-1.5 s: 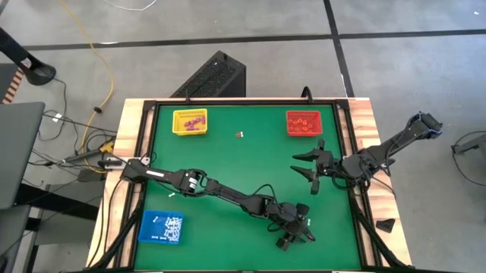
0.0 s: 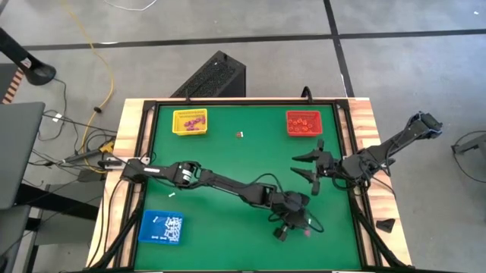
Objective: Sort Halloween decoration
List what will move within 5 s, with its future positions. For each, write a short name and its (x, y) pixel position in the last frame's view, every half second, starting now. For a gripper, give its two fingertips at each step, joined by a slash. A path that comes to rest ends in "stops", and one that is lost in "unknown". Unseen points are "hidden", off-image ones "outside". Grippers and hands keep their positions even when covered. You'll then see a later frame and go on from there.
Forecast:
small purple decoration: (308, 234) (280, 223) (252, 212) hidden (194, 121) stops
robot's left gripper: (307, 229)/(306, 229) (280, 213)/(280, 214) (254, 205)/(253, 206) (212, 144)/(212, 145) (191, 116)/(191, 117) (190, 117)/(190, 118) (186, 115)/(190, 120) (213, 146)/(214, 154) (213, 167)/(213, 176) (212, 172)/(212, 180) (212, 172)/(212, 180)
robot's right gripper: (291, 168)/(292, 159) (292, 174)/(293, 164) (289, 175)/(291, 165) (281, 172)/(284, 163) (278, 168)/(280, 159) (278, 171)/(280, 162) (277, 173)/(279, 164) (291, 197)/(297, 191) (300, 223)/(309, 220) (305, 221)/(311, 219) (309, 224)/(315, 222)

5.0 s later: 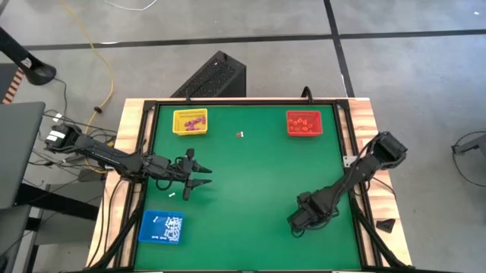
small white bone: hidden hidden hidden hidden (192, 213) (172, 218) stops
robot's left gripper: (212, 172)/(212, 180) (212, 172)/(212, 180) (212, 172)/(212, 180) (212, 172)/(212, 180) (209, 172)/(209, 180) (201, 168)/(201, 176) (201, 167)/(201, 175) (191, 173)/(192, 180) (175, 186)/(176, 193) (174, 189)/(176, 196) (171, 193)/(173, 199)
robot's right gripper: (309, 224)/(315, 222) (308, 225)/(312, 224) (302, 223)/(302, 223) (242, 204)/(242, 204) (186, 216)/(186, 216) (178, 218)/(178, 215) (185, 213)/(184, 209) (244, 200)/(243, 195) (265, 182)/(265, 176) (285, 164)/(285, 159) (287, 165)/(287, 161)

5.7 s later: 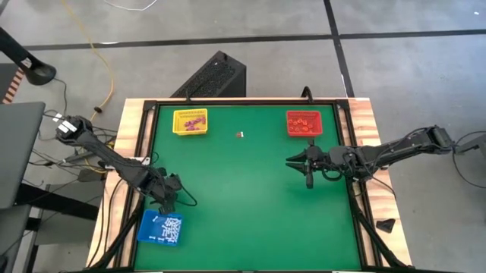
robot's left gripper: (172, 196)/(172, 197) (165, 218)/(165, 218) (160, 225)/(162, 228) (172, 228)/(174, 231) (219, 181)/(220, 183) (240, 134)/(242, 140) (238, 128)/(240, 136) (237, 131)/(240, 139) (238, 132)/(241, 141) stops

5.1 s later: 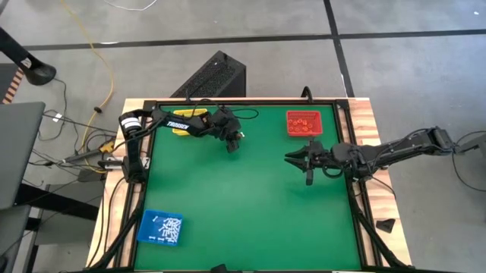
small orange pumpkin: hidden hidden hidden (276, 129) (287, 123) (295, 121) stops
robot's left gripper: (238, 135)/(239, 139) (236, 137)/(238, 140) (236, 136)/(237, 140) (260, 132)/(261, 135) (290, 119)/(291, 122) (295, 115)/(297, 120) (287, 115)/(289, 123) (237, 131)/(238, 139) (245, 131)/(244, 137) (246, 131)/(243, 138) (241, 130)/(238, 136)

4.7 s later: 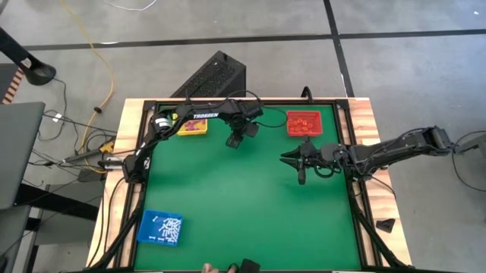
robot's left gripper: (243, 132)/(240, 138) (240, 131)/(237, 137) (240, 131)/(238, 137) (242, 131)/(239, 137) (242, 131)/(240, 136) (242, 132)/(240, 135) (235, 130)/(234, 133) (238, 128)/(235, 132) (240, 128)/(238, 132) (255, 146)/(252, 150) (253, 148)/(251, 151)

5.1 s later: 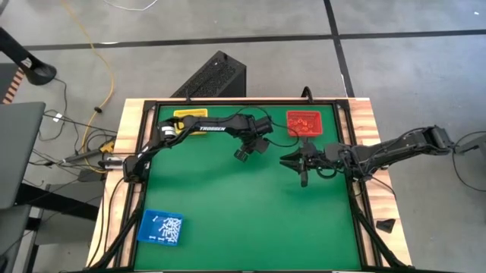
robot's left gripper: (251, 149)/(249, 152) (254, 148)/(253, 150) (255, 150)/(255, 150) (259, 149)/(259, 149) (264, 153)/(264, 157) (263, 153)/(264, 161) (260, 158)/(260, 158) (253, 159)/(253, 159) (234, 161)/(234, 162) (207, 194)/(207, 194) (177, 225)/(177, 226)

